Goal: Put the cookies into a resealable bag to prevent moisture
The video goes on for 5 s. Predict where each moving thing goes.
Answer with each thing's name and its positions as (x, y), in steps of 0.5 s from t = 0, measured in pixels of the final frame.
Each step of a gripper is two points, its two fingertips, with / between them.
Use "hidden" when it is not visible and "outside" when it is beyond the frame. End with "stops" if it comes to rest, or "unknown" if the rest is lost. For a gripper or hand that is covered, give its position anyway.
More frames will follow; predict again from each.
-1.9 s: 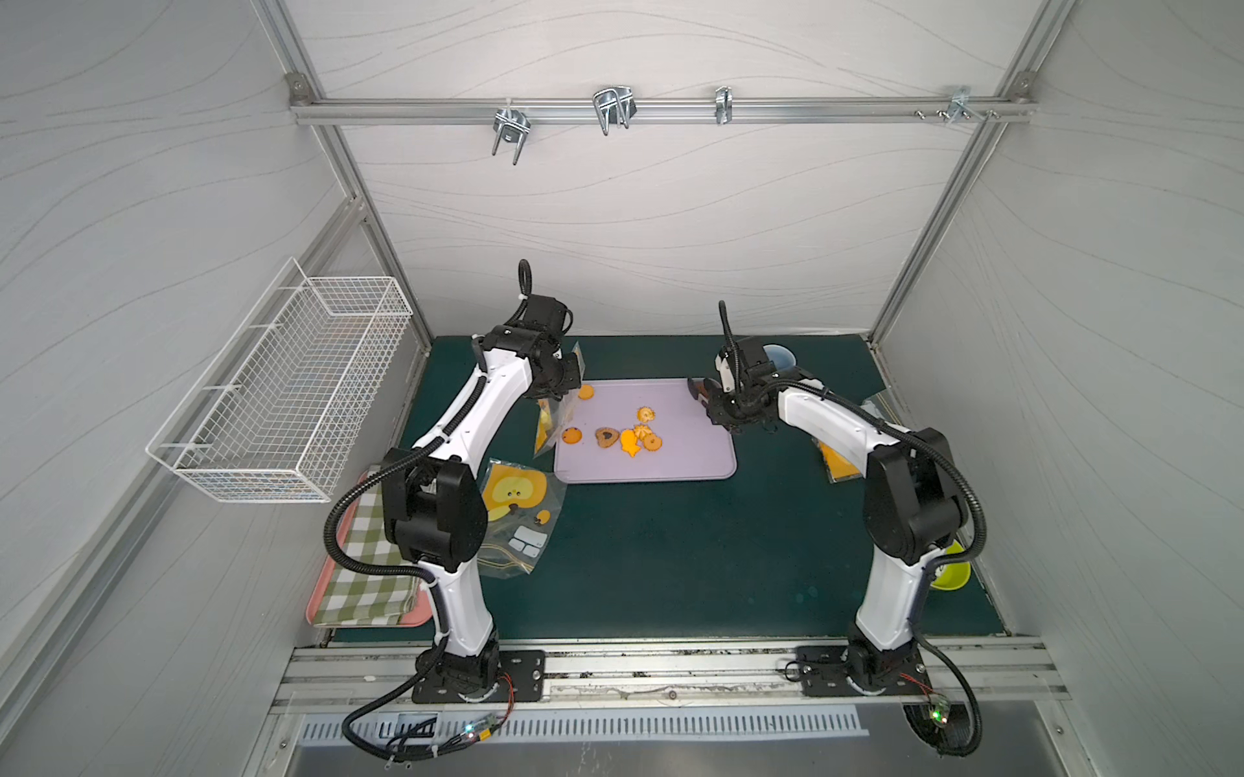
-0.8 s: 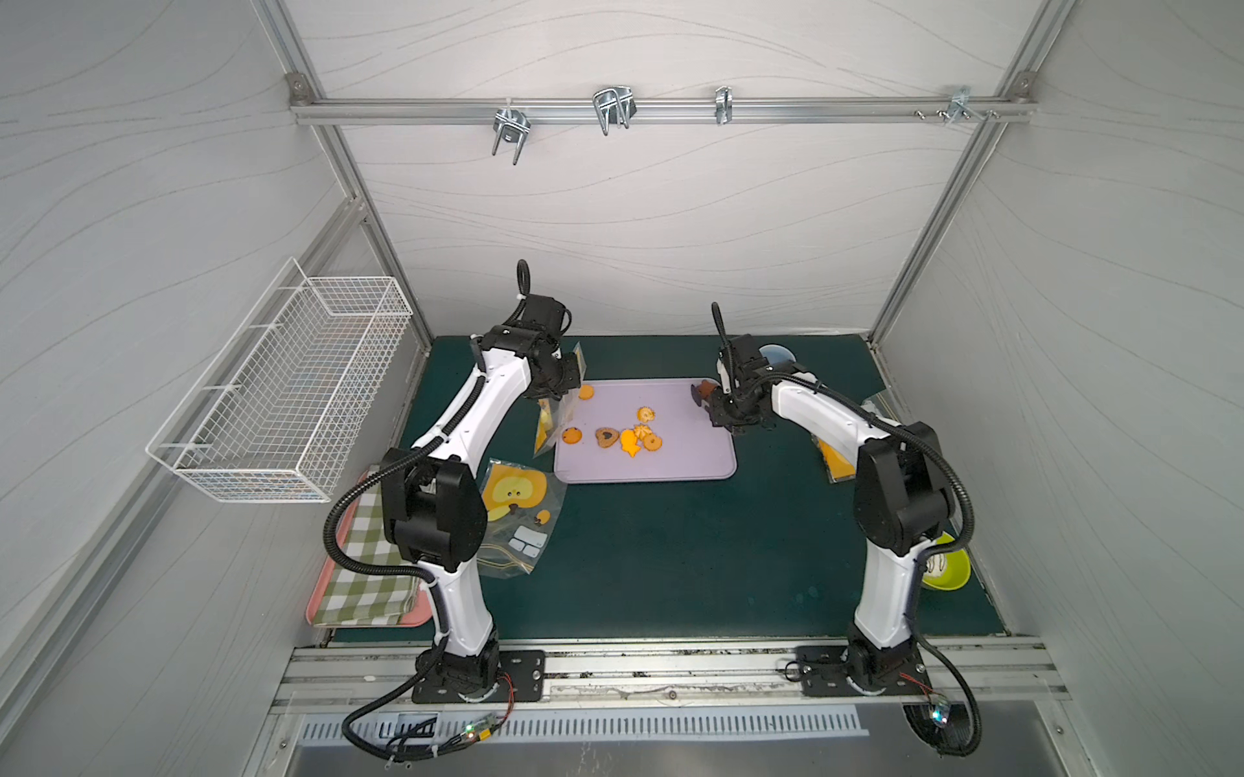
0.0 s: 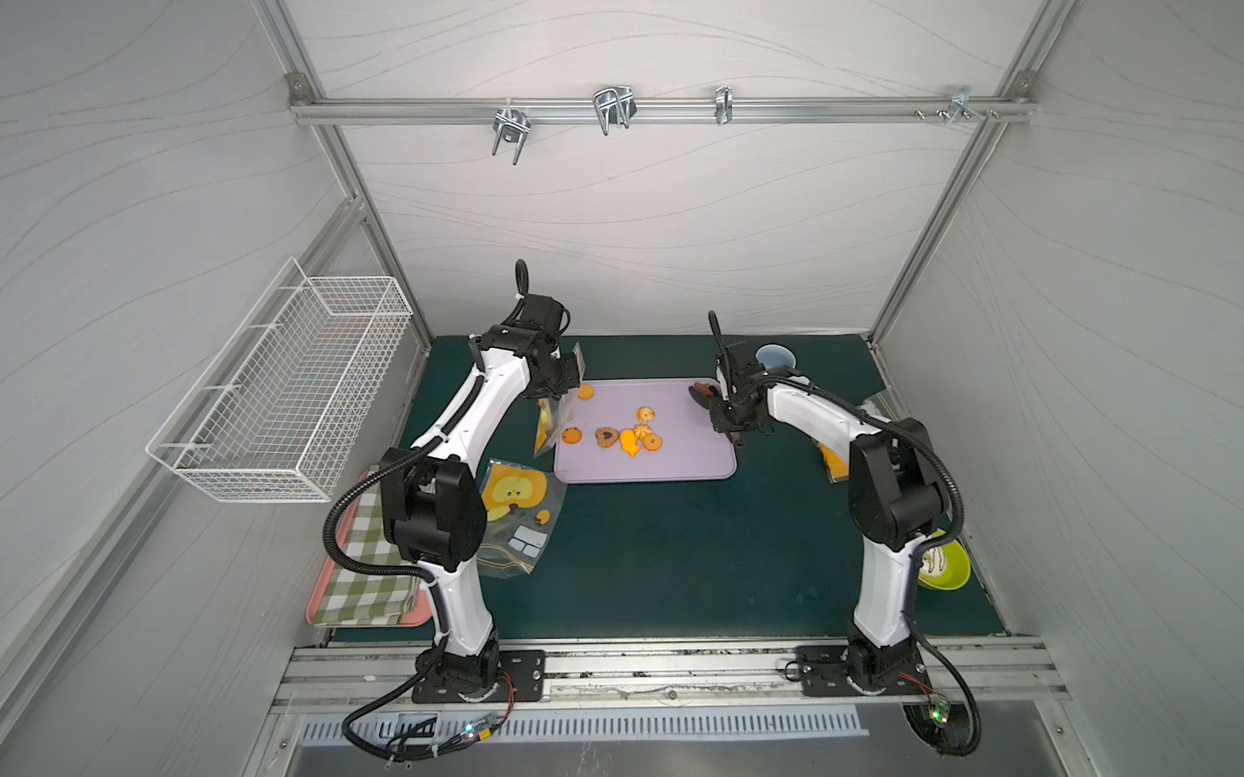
black-tipped metal tongs: (717, 412) (709, 412) (673, 407) (651, 390) (649, 406) (647, 422) (628, 413) (623, 421) (620, 423) (642, 436) (672, 449)
brown cookie: (700, 392) (681, 392) (630, 380) (600, 362) (595, 387) (591, 412) (580, 404) (571, 415) (548, 422) stops
robot's right gripper: (719, 422)/(732, 420) (714, 425)/(727, 423) (679, 423)/(689, 417) (655, 399)/(664, 394) (648, 413)/(657, 407) (645, 431)/(652, 423) (629, 419)/(637, 412) (621, 435)/(632, 424) (616, 437)/(629, 425) (641, 428)/(654, 416) (686, 455)/(702, 444)

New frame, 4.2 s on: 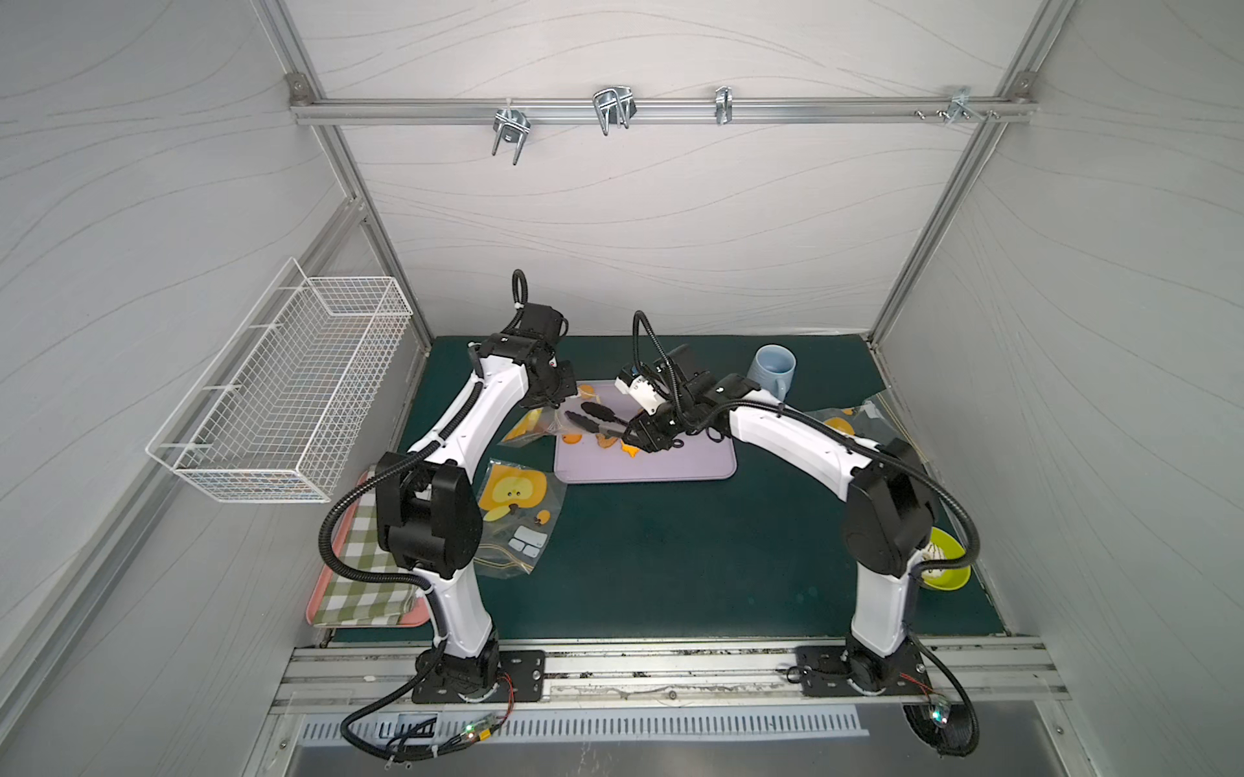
black-tipped metal tongs: (624, 427) (654, 441) (684, 455) (663, 458) (651, 462) (655, 462) (652, 459) (657, 445) (665, 429) (634, 400) (628, 420)
orange fish-shaped cookie: (630, 443) (630, 443) (630, 443) (628, 443) (622, 443) (624, 443) (619, 440) (620, 423) (622, 404) (587, 371) (583, 396)
robot's right gripper: (625, 438)/(638, 426) (657, 436)/(671, 424) (686, 468)/(702, 456) (663, 471)/(677, 458) (659, 476)/(673, 460) (663, 472)/(677, 456) (657, 470)/(669, 456) (661, 464)/(671, 454) (668, 440)/(680, 431) (639, 411)/(650, 402) (631, 429)/(642, 420)

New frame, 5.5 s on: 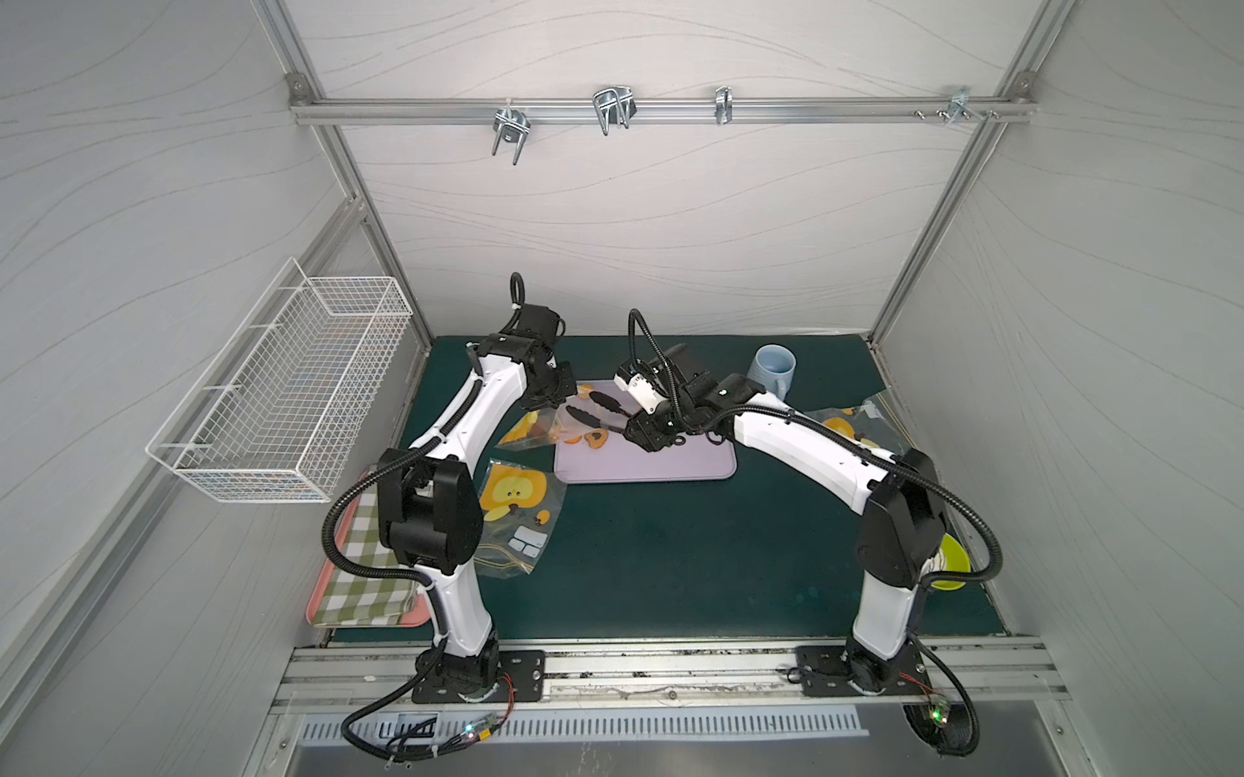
black-tipped metal tongs: (624, 422) (664, 433) (686, 455) (684, 458) (682, 456) (676, 443) (653, 425) (624, 427) (649, 433) (682, 449) (676, 452)
round orange cookie: hidden (655, 443) (655, 443) (655, 443) (653, 439) (642, 421) (608, 405) (571, 427) (558, 429) stops
robot's right gripper: (626, 435)/(642, 420) (669, 444)/(686, 430) (690, 463)/(707, 451) (690, 472)/(707, 458) (688, 469)/(701, 457) (694, 450)/(707, 441) (648, 424)/(660, 415) (626, 442)/(642, 428) (650, 446)/(666, 433) (685, 459)/(703, 447) (675, 460)/(694, 447)

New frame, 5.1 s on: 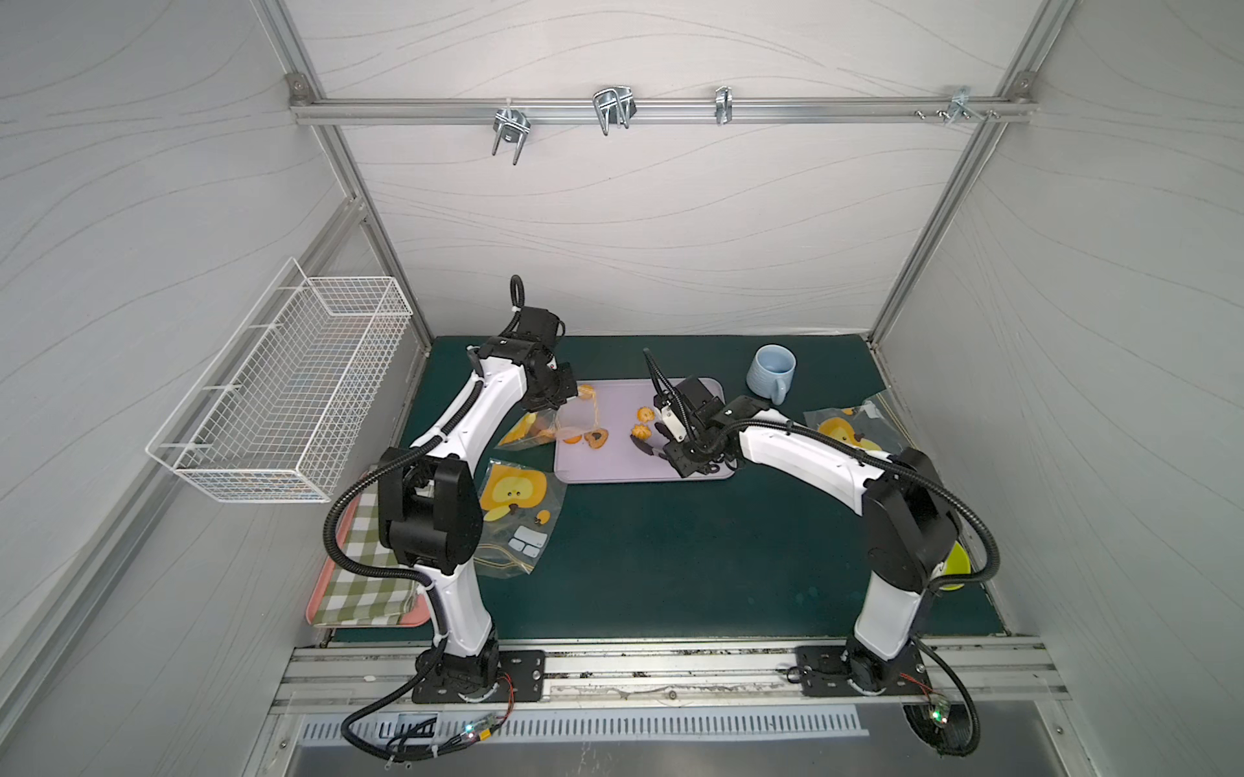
clear resealable bag with yellow print: (548, 418) (548, 418) (548, 418) (548, 418) (547, 418) (542, 418) (545, 418) (547, 418) (550, 418) (557, 405) (563, 392)
black-tipped metal tongs: (674, 453) (671, 453) (673, 453) (657, 434) (641, 421) (622, 427) (675, 450) (728, 473) (781, 495) (776, 501) (770, 507)
brown cookie: (538, 429) (538, 429) (538, 429) (538, 429) (538, 429) (535, 429) (536, 430) (538, 431) (540, 431) (547, 420) (553, 409)
orange fish-shaped cookie: (546, 433) (546, 433) (546, 433) (546, 433) (546, 433) (542, 433) (544, 433) (545, 433) (546, 433) (555, 422) (564, 410)
round orange cookie: (558, 429) (558, 429) (558, 429) (558, 429) (557, 429) (550, 429) (551, 429) (553, 429) (554, 429) (563, 417) (572, 405)
round yellow-orange cookie: (641, 433) (640, 431) (641, 431) (617, 412) (592, 401) (568, 423) (566, 424) (564, 425) (562, 425) (570, 412) (578, 399)
robot's left gripper: (563, 398)/(564, 398) (563, 398)/(564, 398) (563, 398)/(564, 398) (563, 399)/(564, 398) (564, 399)/(565, 398) (564, 399)/(565, 399) (564, 399)/(565, 398) (559, 398)/(560, 398) (556, 394)/(556, 394) (553, 389)/(553, 389) (550, 367)/(550, 367)
robot's right gripper: (673, 461)/(691, 448) (668, 462)/(684, 450) (674, 462)/(687, 452) (673, 437)/(686, 428) (642, 430)/(654, 421) (623, 439)/(639, 428) (642, 447)/(658, 436) (747, 461)/(767, 456) (771, 495)/(792, 493) (755, 511)/(786, 508) (749, 468)/(787, 466)

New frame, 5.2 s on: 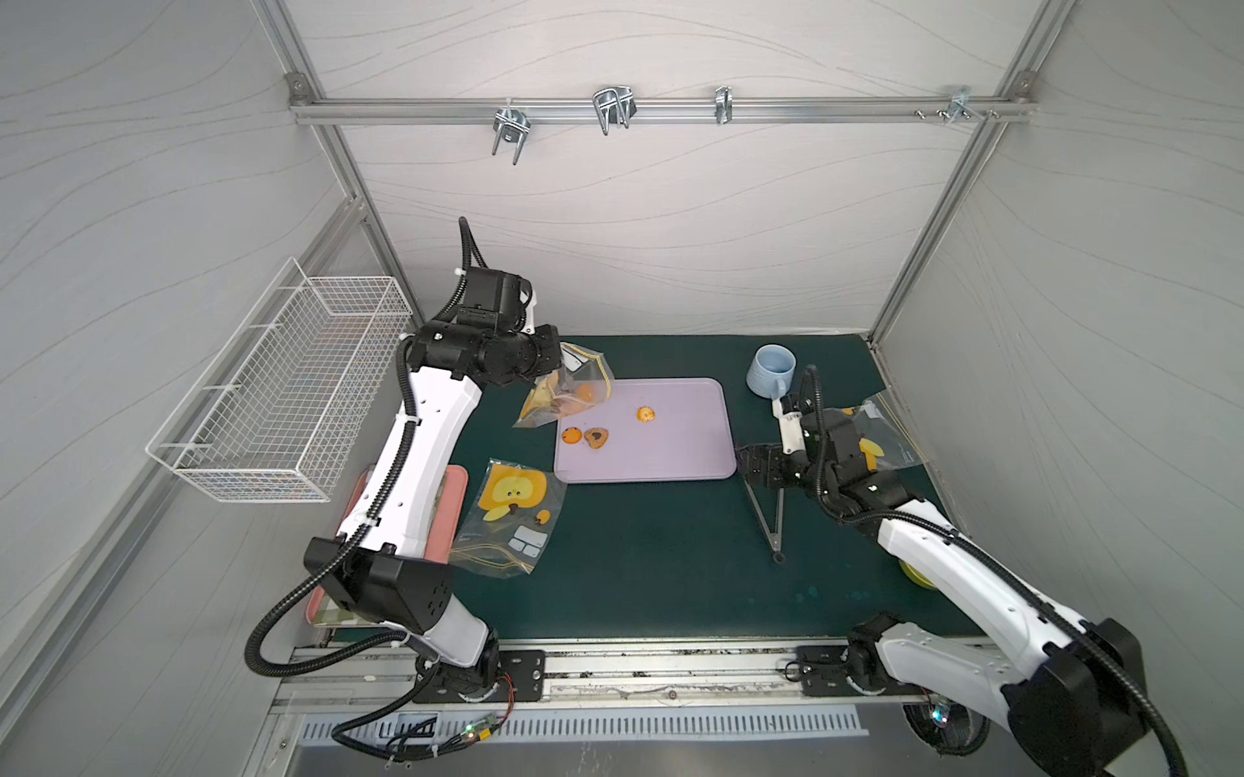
clear resealable bag with yellow print: (566, 387) (628, 465) (652, 502) (656, 497) (657, 486) (656, 480) (657, 475) (665, 468) stops
brown cookie: (556, 404) (622, 486) (650, 530) (650, 524) (649, 505) stops
orange fish-shaped cookie: (568, 406) (636, 490) (666, 533) (665, 530) (663, 511) stops
round orange cookie: (575, 400) (632, 484) (650, 530) (644, 527) (640, 507) (640, 504) (641, 501) stops
round yellow-orange cookie: (581, 394) (641, 481) (667, 524) (669, 520) (667, 501) (662, 498) stops
robot's left gripper: (557, 358)/(558, 358) (635, 433)/(636, 433) (629, 467)/(630, 467) (646, 461)/(646, 461) (655, 452)/(655, 452) (651, 447)/(652, 447) (605, 414)/(633, 419) (600, 416)/(631, 423) (629, 421)/(649, 444) (639, 447)/(647, 456) (639, 444)/(648, 455)
robot's right gripper: (740, 453)/(780, 450) (754, 453)/(796, 447) (719, 491)/(744, 471) (696, 478)/(704, 453) (693, 474)/(694, 454) (691, 458)/(691, 457) (698, 444)/(698, 444) (708, 433)/(708, 433) stops

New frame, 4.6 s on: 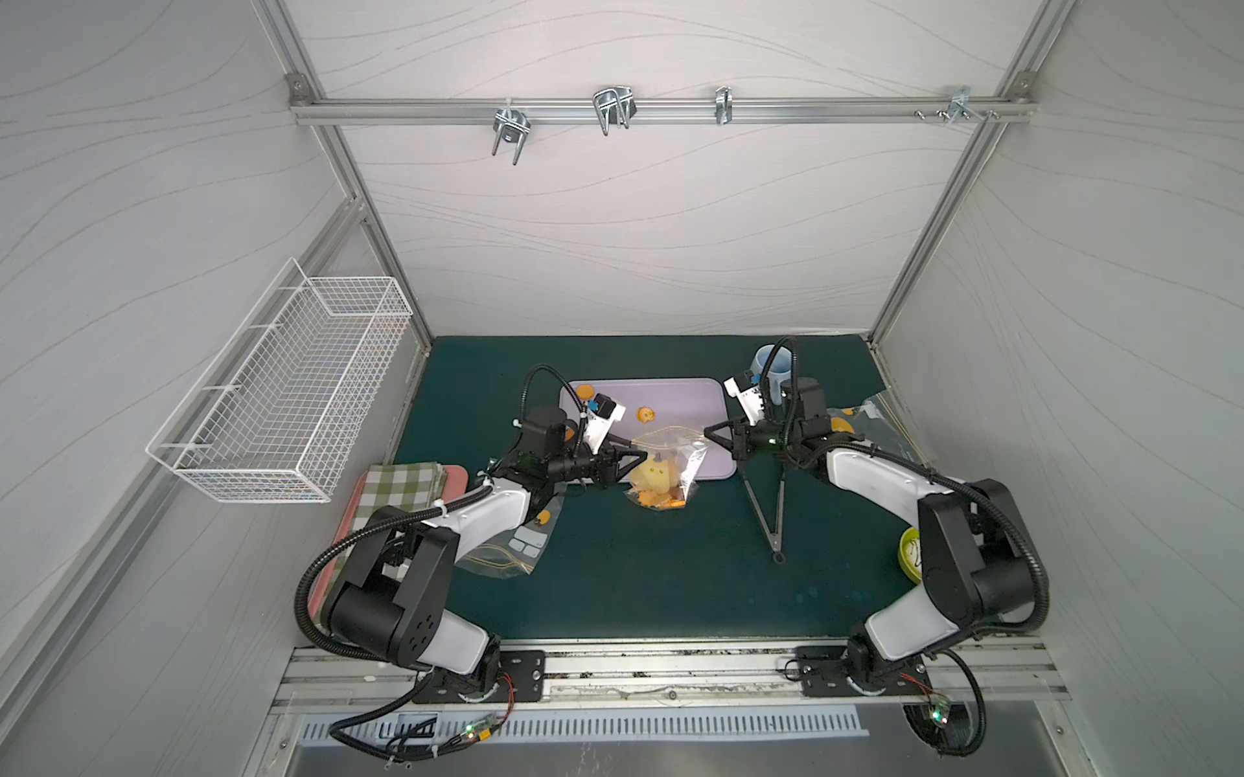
clear resealable bag with yellow print: (665, 466) (665, 467) (665, 468) (661, 471) (641, 482) (631, 491) stops
brown cookie: (655, 497) (655, 497) (655, 497) (649, 497) (627, 508) (616, 515) stops
orange fish-shaped cookie: (667, 503) (667, 503) (667, 503) (663, 504) (643, 517) (633, 524) stops
round orange cookie: (647, 497) (647, 497) (647, 497) (640, 498) (616, 510) (602, 517) stops
round yellow-orange cookie: (663, 491) (663, 491) (662, 491) (657, 491) (638, 501) stops
robot's left gripper: (639, 447)/(647, 456) (638, 443)/(647, 453) (642, 441)/(645, 444) (651, 436)/(651, 436) (650, 418)/(651, 419) (637, 456)/(638, 457) stops
robot's right gripper: (707, 431)/(707, 431) (707, 432)/(707, 432) (707, 433)/(707, 432) (723, 420)/(737, 412) (708, 429)/(717, 400) (661, 466)/(656, 428) (640, 467)/(638, 452) (643, 462)/(643, 462) (651, 466)/(651, 465) (658, 467)/(658, 464) (666, 470)/(666, 466)

